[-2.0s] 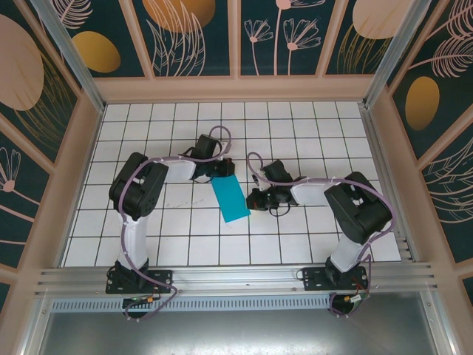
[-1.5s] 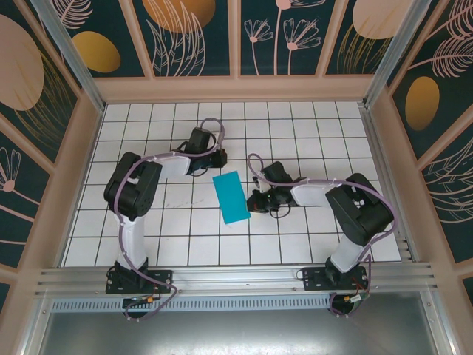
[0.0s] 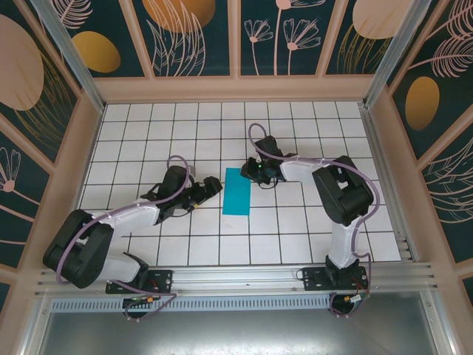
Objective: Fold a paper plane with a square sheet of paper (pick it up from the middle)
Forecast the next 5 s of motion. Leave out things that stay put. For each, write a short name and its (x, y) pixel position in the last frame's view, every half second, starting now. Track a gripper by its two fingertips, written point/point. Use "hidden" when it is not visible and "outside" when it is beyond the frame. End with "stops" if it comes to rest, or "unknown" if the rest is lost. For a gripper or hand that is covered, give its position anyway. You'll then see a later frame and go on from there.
robot's left gripper: (204, 198)/(220, 187) (215, 208)/(229, 197) (219, 209)/(229, 200) (220, 208)/(229, 201) (222, 210)/(231, 204) (224, 211)/(232, 205) (222, 212)/(231, 205) (224, 211)/(232, 205) (226, 206)/(235, 200) (229, 203)/(236, 199) (231, 204)/(236, 201)
robot's right gripper: (243, 174)/(247, 176) (240, 179)/(246, 181) (243, 173)/(246, 175) (243, 174)/(246, 175) (244, 174)/(247, 175) (244, 174)/(247, 175) (244, 174)/(247, 175) (244, 174)/(246, 175) (244, 174)/(246, 175) (244, 174)/(246, 175) (247, 193)/(247, 193)

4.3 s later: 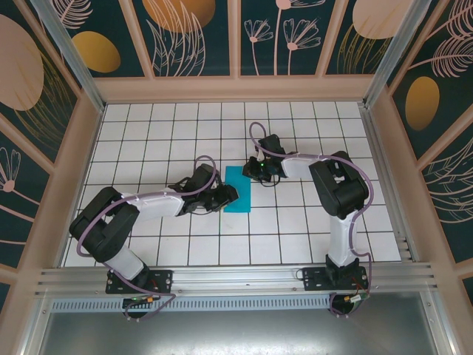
robot's left gripper: (229, 202)/(237, 197) (230, 204)/(235, 200) (232, 203)/(236, 200) (235, 201)/(241, 197) (238, 197)/(246, 192) (240, 196)/(246, 192) (240, 195)/(245, 192) (240, 195)/(244, 192) (240, 195)/(244, 192) (224, 194)/(227, 191) (237, 191)/(239, 189)
robot's right gripper: (244, 174)/(246, 175) (243, 182)/(245, 183) (247, 198)/(247, 198) (247, 198)/(247, 198) (247, 198)/(248, 198) (252, 198)/(252, 199) (258, 187)/(262, 190) (249, 190)/(253, 192) (249, 191)/(249, 191) (245, 193)/(246, 193) (250, 192)/(250, 192)

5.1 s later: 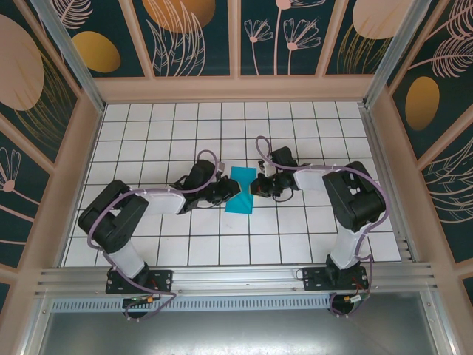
robot's left gripper: (239, 191)/(241, 190) (245, 191)/(246, 190) (245, 194)/(246, 193) (245, 196)/(247, 195) (245, 196)/(246, 195) (247, 194)/(249, 193) (246, 197)/(248, 196) (246, 199)/(247, 198) (245, 199)/(246, 198) (245, 195)/(247, 194) (243, 198)/(244, 197)

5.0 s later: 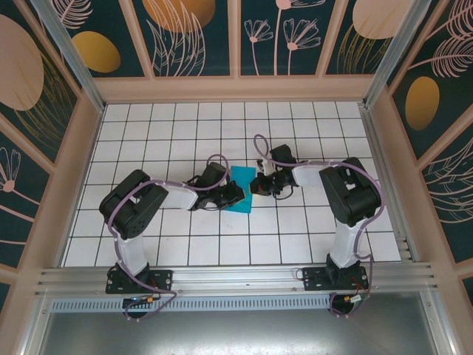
robot's left gripper: (243, 198)/(244, 197) (242, 198)/(244, 197) (242, 198)/(243, 197) (242, 193)/(244, 192) (240, 193)/(241, 192) (239, 194)/(240, 193) (230, 190)/(231, 190) (224, 193)/(225, 192) (234, 194)/(236, 194) (240, 195)/(241, 194) (242, 195)/(243, 195)
robot's right gripper: (250, 192)/(250, 192) (253, 185)/(255, 186) (250, 192)/(251, 192) (250, 192)/(250, 192) (249, 186)/(253, 187) (248, 187)/(253, 188) (243, 193)/(243, 193) (238, 196)/(238, 196) (243, 193)/(243, 193) (244, 192)/(245, 192) (246, 191)/(246, 191)

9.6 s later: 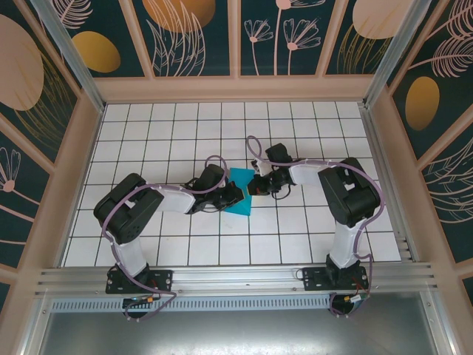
robot's left gripper: (243, 198)/(243, 197) (242, 199)/(243, 199) (242, 199)/(243, 198) (242, 200)/(243, 199) (241, 200)/(242, 200) (242, 200)/(242, 200) (242, 196)/(243, 196) (239, 195)/(240, 195) (231, 190)/(232, 190) (218, 179)/(218, 178) (232, 192)/(232, 192)

